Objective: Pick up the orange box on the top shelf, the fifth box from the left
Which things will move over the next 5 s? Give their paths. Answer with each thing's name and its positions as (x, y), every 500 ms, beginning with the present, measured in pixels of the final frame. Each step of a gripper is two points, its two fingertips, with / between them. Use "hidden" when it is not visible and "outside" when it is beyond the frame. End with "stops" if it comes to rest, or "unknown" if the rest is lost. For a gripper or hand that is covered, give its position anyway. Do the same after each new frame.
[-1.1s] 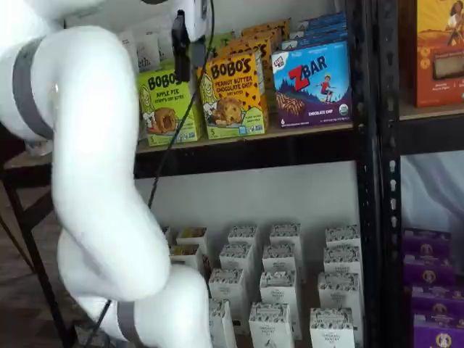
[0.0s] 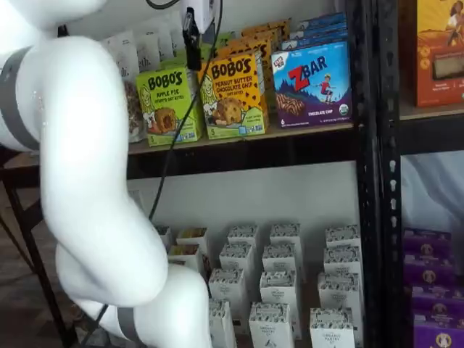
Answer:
gripper: (196, 66)/(209, 43) (206, 62)/(217, 39) (214, 67)/(224, 43) (220, 74)/(229, 51) (222, 79)/(231, 58) (223, 82)/(232, 62) (223, 85)/(232, 66) (224, 90)/(233, 71) (225, 90)/(231, 76) stops

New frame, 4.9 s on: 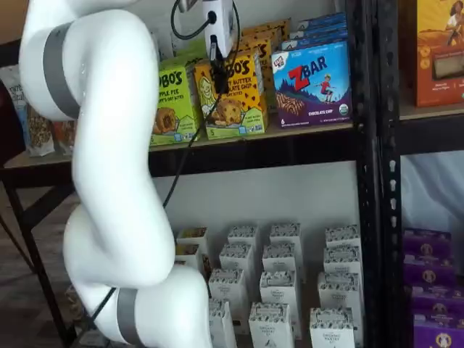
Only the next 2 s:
orange Bobo's peanut butter chocolate chip box: (231, 94) (231, 94) (229, 94) (223, 92) (216, 90)
gripper: (224, 88)/(230, 77) (225, 87)/(228, 80) (223, 86)/(226, 80) (217, 83)/(221, 77) (209, 80)/(213, 74)

